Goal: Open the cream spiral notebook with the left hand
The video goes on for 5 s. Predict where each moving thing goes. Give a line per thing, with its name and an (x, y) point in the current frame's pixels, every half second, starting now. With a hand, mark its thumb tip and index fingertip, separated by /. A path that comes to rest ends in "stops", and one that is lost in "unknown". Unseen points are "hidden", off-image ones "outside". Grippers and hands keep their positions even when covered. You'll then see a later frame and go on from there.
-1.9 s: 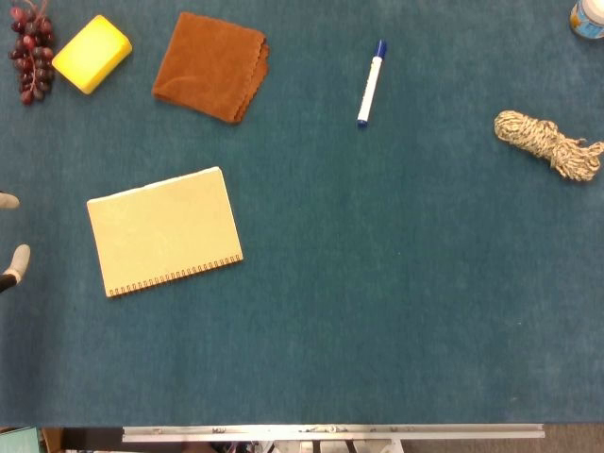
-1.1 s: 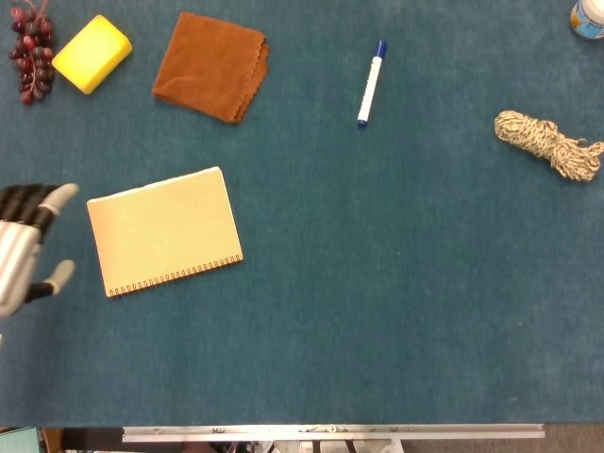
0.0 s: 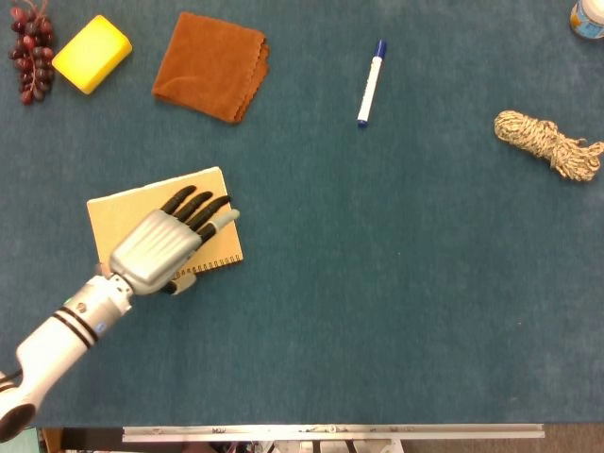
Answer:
cream spiral notebook: (164, 231) (164, 231) (161, 225) (157, 212) (157, 212) (157, 212) (157, 212) (157, 212) (162, 214) (180, 218) (211, 225)
left robot hand: (193, 277)/(237, 213) (218, 274)/(264, 213) (226, 260)/(269, 199) (225, 225)/(261, 159) (198, 208)/(214, 138) (166, 182)/(149, 156) (140, 183)/(123, 153) (115, 191)/(95, 161) (114, 205)/(94, 176) (136, 227)/(121, 196) (173, 256)/(165, 218)

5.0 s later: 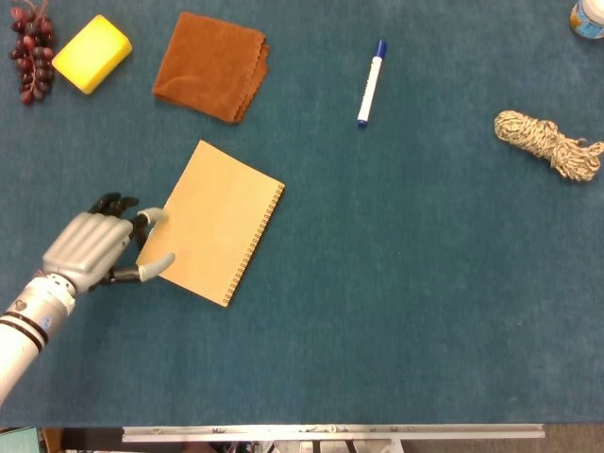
cream spiral notebook: (211, 225) (211, 225) (211, 225) (211, 225) (211, 225) (210, 224) (198, 222) (169, 223) (163, 223) stops
left robot hand: (173, 256)/(165, 218) (174, 241)/(197, 158) (238, 235)/(274, 159) (285, 239)/(289, 187) (309, 239)/(293, 204) (306, 234)/(285, 204) (286, 218)/(263, 189) (240, 192)/(212, 167) (184, 210)/(190, 162) (131, 217)/(162, 168) (99, 227)/(137, 180)

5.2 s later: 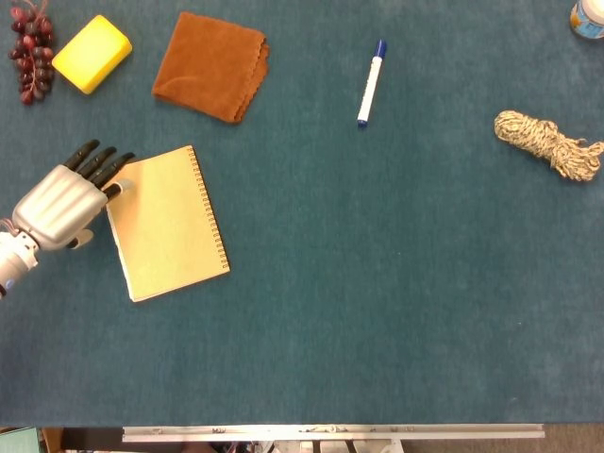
cream spiral notebook: (163, 223) (163, 223) (166, 223) (174, 223) (187, 220) (197, 216) (200, 213) (201, 211) (214, 205) (236, 196) (241, 194)
left robot hand: (92, 234)/(129, 187) (108, 238)/(146, 192) (119, 240)/(154, 197) (129, 241)/(159, 199) (144, 235)/(173, 193) (161, 224)/(186, 187) (187, 220)/(212, 186) (226, 215)/(247, 187) (255, 205)/(276, 176) (276, 195)/(302, 156) (233, 198)/(261, 151)

